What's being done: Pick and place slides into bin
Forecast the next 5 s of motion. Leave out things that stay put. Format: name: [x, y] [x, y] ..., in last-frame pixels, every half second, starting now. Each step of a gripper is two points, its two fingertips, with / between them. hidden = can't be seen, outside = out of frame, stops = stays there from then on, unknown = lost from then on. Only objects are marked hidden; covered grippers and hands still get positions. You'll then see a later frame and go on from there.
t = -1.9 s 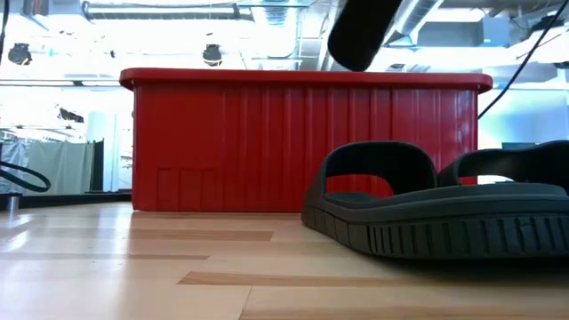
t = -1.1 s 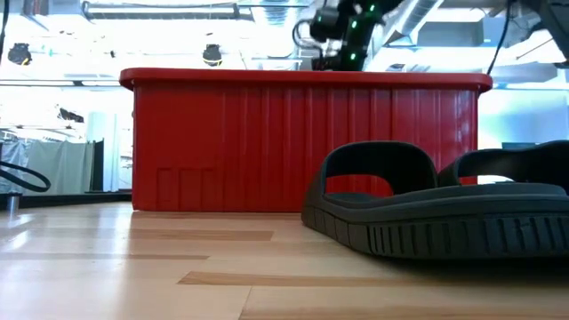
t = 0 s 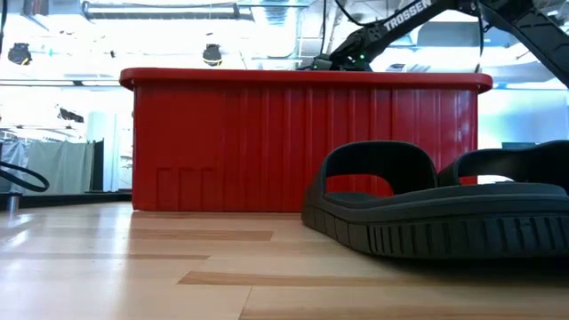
robot's right gripper: [330, 147]/[330, 147] [332, 148]/[332, 148] [332, 148]/[332, 148] [334, 161]/[334, 161] [338, 161]/[338, 161] [337, 162]/[336, 160] [339, 163]/[337, 159] [341, 162]/[339, 158] [338, 161]/[335, 156] [341, 161]/[337, 154] [342, 158]/[337, 150]

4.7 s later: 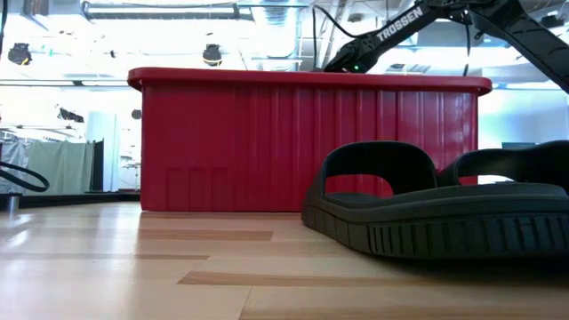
robot's left gripper: outside outside outside outside outside outside outside outside outside [371, 28]/[404, 2] [368, 80]/[387, 79]
robot's right gripper: [344, 161]/[340, 153] [338, 157]/[334, 149] [332, 114]/[330, 106] [348, 10]/[351, 6] outside outside outside outside outside outside outside

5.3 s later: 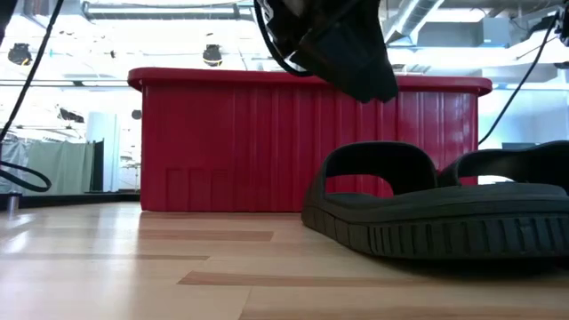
black slide sandal: [434, 206] [434, 206] [416, 198] [395, 143] [403, 52] [395, 21] [372, 42] [351, 61] [339, 76] [333, 89] [327, 100]
robot's left gripper: [369, 98]/[388, 101] [376, 140]/[390, 151] [351, 153]/[363, 168] [361, 146]/[361, 147] [373, 61]/[373, 61] outside [355, 21]/[355, 21] [339, 62]/[339, 62] [332, 71]/[332, 71] [323, 81]/[323, 81] [325, 98]/[325, 98]

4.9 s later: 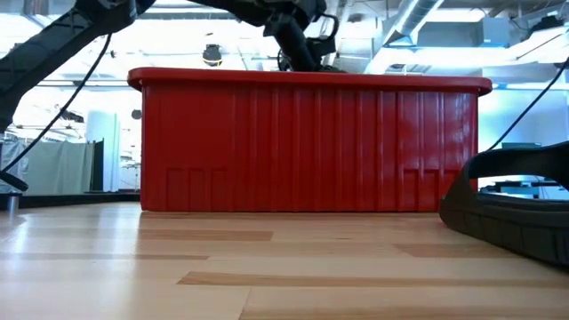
robot's left gripper: [322, 96]/[322, 96] [328, 112]/[328, 112] [329, 130]/[329, 130] [325, 131]/[328, 133] [328, 131]/[335, 133] [329, 134]/[337, 135] [327, 135]/[336, 135] [333, 88]/[341, 83] [349, 16]/[354, 4] outside outside

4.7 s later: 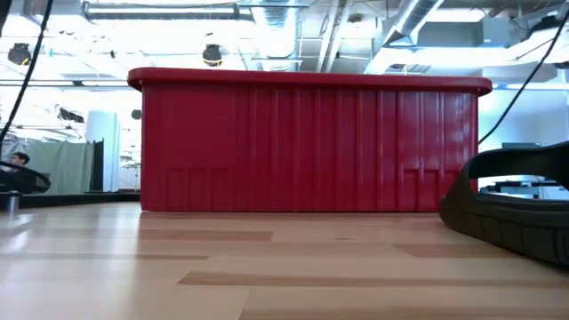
black slide sandal: [533, 206] [533, 206] [533, 206] [533, 206] [533, 206] [533, 206] [532, 199] [532, 123] [479, 39] [411, 8] [401, 4]
robot's right gripper: outside outside/[489, 9] [543, 36]/[526, 50] outside/[554, 133] [546, 151]/[534, 139] [528, 175]/[515, 160] [512, 188]/[504, 176] [507, 154]/[507, 153] [469, 33]/[469, 33] outside outside

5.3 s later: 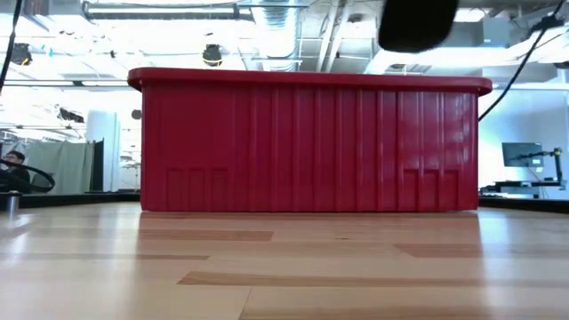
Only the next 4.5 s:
black slide sandal: [420, 9] [435, 31] [405, 57] [394, 86] hidden hidden hidden hidden hidden hidden
robot's right gripper: outside [431, 31]/[431, 31] [398, 58]/[398, 58] [380, 96]/[380, 96] [373, 109]/[373, 109] [373, 125]/[373, 125] [370, 129]/[370, 129] [371, 128]/[371, 128] [371, 142]/[371, 141] [374, 145]/[371, 141]

